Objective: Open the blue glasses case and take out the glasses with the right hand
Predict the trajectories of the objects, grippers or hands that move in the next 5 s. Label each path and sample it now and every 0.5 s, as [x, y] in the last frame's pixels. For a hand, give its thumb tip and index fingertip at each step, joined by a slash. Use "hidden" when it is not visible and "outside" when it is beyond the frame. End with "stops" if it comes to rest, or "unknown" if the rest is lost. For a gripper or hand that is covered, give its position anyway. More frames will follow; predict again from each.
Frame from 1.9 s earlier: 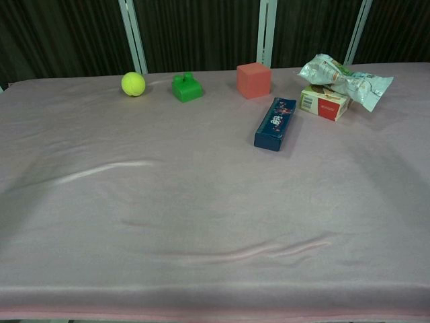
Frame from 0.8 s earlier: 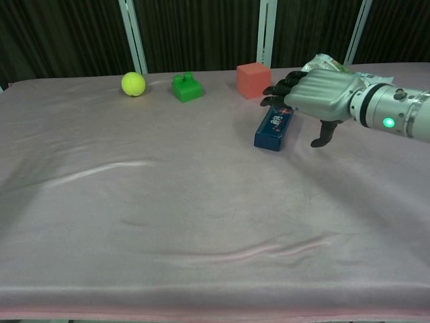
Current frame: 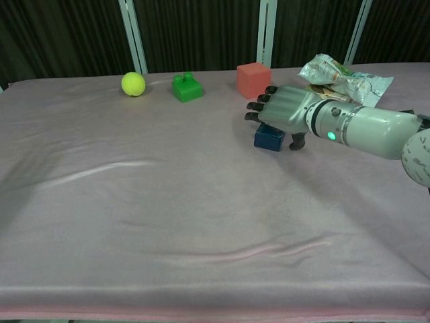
blue glasses case: [275, 124] [277, 124] [278, 132] [284, 156] [283, 162] [283, 164] [279, 166] [278, 169] [277, 169] [274, 167] [264, 164]
right robot hand: [291, 147]/[245, 118] [289, 146]/[254, 125] [288, 154]/[259, 137] [296, 180]/[264, 162] [294, 173]/[270, 149] [304, 164]/[279, 140] [309, 166]/[281, 144] [304, 166]/[282, 149] [297, 161]/[285, 150] [287, 148]/[278, 141] [261, 144]/[242, 132]

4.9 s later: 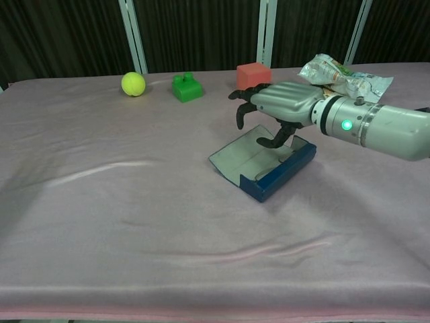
blue glasses case: [264, 164] [264, 164] [263, 166] [259, 172] [259, 189] [287, 214] [312, 213] stops
wire-rimmed glasses: [277, 170] [277, 170] [277, 170] [275, 175] [279, 183] [290, 193] [295, 192] stops
right robot hand: [257, 141]/[240, 129] [274, 157]/[250, 146] [285, 175]/[256, 165] [282, 196]/[256, 188] [320, 213]/[289, 205] [370, 212]/[337, 205] [356, 184]/[330, 177] [348, 173]/[323, 161] [305, 183]/[285, 169] [300, 178]/[286, 166] [299, 178]/[290, 168]

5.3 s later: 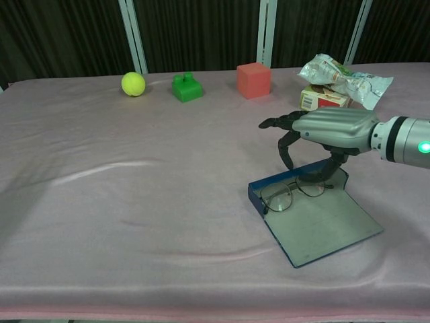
blue glasses case: [312, 211] [310, 214] [302, 204] [289, 187] [277, 174] [278, 171] [298, 157] [321, 162] stops
wire-rimmed glasses: [294, 191] [291, 192] [284, 184] [275, 169] [272, 168] [286, 217] stops
right robot hand: [299, 178]/[291, 169] [295, 179]/[288, 171] [289, 171]/[281, 162] [281, 155]/[274, 144] [274, 141]/[269, 129] [275, 137]/[272, 126] [297, 126]/[294, 114] [326, 142]/[306, 110] [327, 164]/[303, 135] [320, 198]/[305, 185] [301, 211]/[291, 202]

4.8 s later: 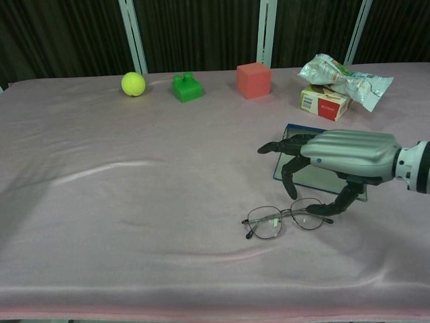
wire-rimmed glasses: [287, 219] [287, 219] [287, 220] [286, 221] [282, 222] [273, 219] [250, 207] [193, 184] [159, 181] [155, 184] [155, 184]
right robot hand: [306, 209]/[295, 199] [293, 213]/[286, 207] [291, 213]/[287, 209] [288, 214]/[286, 211] [283, 214]/[281, 212] [272, 212]/[272, 209] [249, 200]/[248, 197] [193, 178]/[193, 176] [159, 169]/[157, 167] [171, 170]/[159, 151] [228, 159]/[196, 116]

